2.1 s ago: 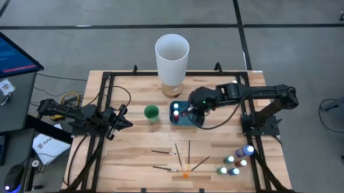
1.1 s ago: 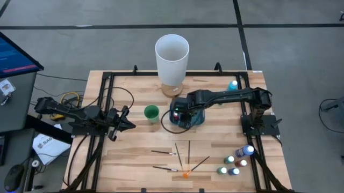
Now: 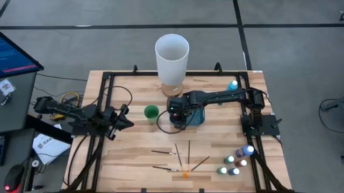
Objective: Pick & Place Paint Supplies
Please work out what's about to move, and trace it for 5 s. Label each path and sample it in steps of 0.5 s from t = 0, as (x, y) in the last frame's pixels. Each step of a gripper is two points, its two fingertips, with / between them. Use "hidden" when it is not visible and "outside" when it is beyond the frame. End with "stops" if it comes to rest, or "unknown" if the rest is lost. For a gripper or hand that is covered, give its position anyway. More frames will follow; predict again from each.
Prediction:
robot's left gripper: (134, 125)/(134, 125) (132, 131)/(132, 131) (131, 132)/(131, 132) (131, 132)/(131, 132) (131, 132)/(131, 132) (131, 132)/(131, 132) (131, 131)/(131, 132) (128, 130)/(128, 131) (124, 124)/(124, 124) (131, 121)/(131, 121) (131, 121)/(131, 121)
robot's right gripper: (177, 120)/(178, 116) (176, 119)/(177, 116) (175, 119)/(176, 116) (175, 120)/(176, 116) (174, 120)/(175, 115) (173, 119)/(174, 113) (176, 120)/(177, 114) (177, 122)/(177, 117) (178, 123)/(178, 118) (180, 123)/(180, 118) (193, 112)/(195, 107)

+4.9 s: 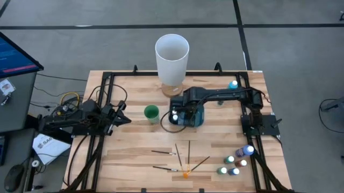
large turquoise paint bottle: (231, 90) hidden hidden hidden hidden hidden (231, 90) (231, 90) (231, 90) (231, 90) (232, 82)
robot's right gripper: (190, 116)/(191, 110) (213, 100)/(217, 96) (225, 95)/(231, 92) (223, 97)/(229, 94) (221, 97)/(226, 94) (223, 95)/(228, 91) (229, 83)/(235, 81) (230, 84)/(236, 82) (229, 84)/(235, 82) (230, 83)/(233, 82) (232, 76)/(235, 75)

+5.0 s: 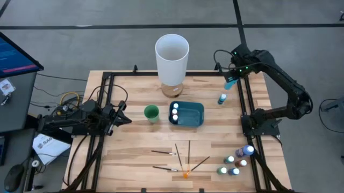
large turquoise paint bottle: (232, 82) (220, 85) (208, 88) (191, 98) (186, 105) (184, 107) stops
robot's right gripper: (232, 76)/(235, 75) (225, 75)/(228, 73) (213, 84)/(216, 82) (195, 94)/(197, 91) (188, 101)/(190, 97) (184, 103)/(185, 100) stops

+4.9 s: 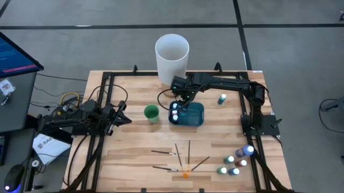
small blue paint bottle: (221, 99) (221, 99) hidden hidden hidden hidden (221, 99) (221, 99) (221, 99) (218, 97) (209, 102)
robot's right gripper: (181, 105)/(185, 98) (184, 104)/(187, 97) (204, 101)/(209, 95) (226, 107)/(233, 103) (222, 92)/(229, 89) (219, 95)/(225, 93) (219, 97)/(225, 95) (220, 97)/(224, 95) (221, 97)/(224, 95) (218, 94)/(221, 93) (210, 99)/(213, 97)

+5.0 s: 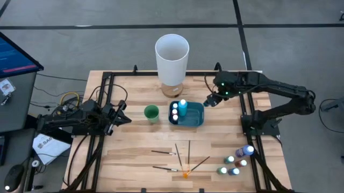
small blue paint bottle: (209, 102) (194, 109) (185, 113) (182, 115) stops
robot's right gripper: (210, 99)/(213, 97) (194, 110)/(197, 108) (184, 115)/(186, 111) (180, 114)/(182, 111) (179, 114)/(181, 110) (180, 114)/(182, 111) (179, 114)/(181, 111) (179, 115)/(181, 110) (179, 116)/(182, 111) (181, 115)/(184, 110) (195, 121)/(198, 116)

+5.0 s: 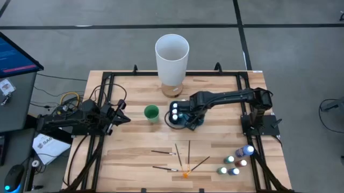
small green paint bottle: (229, 160) (229, 160) (229, 160) hidden hidden hidden hidden hidden hidden hidden (193, 118)
robot's right gripper: (195, 121)/(198, 116) (215, 133)/(220, 128) (227, 153)/(234, 151) (228, 162)/(236, 161) (229, 159)/(238, 158) (228, 160)/(235, 159) (228, 160)/(233, 159) (229, 160)/(233, 159) (223, 148)/(227, 146) (209, 128)/(213, 126) (198, 118)/(201, 116)

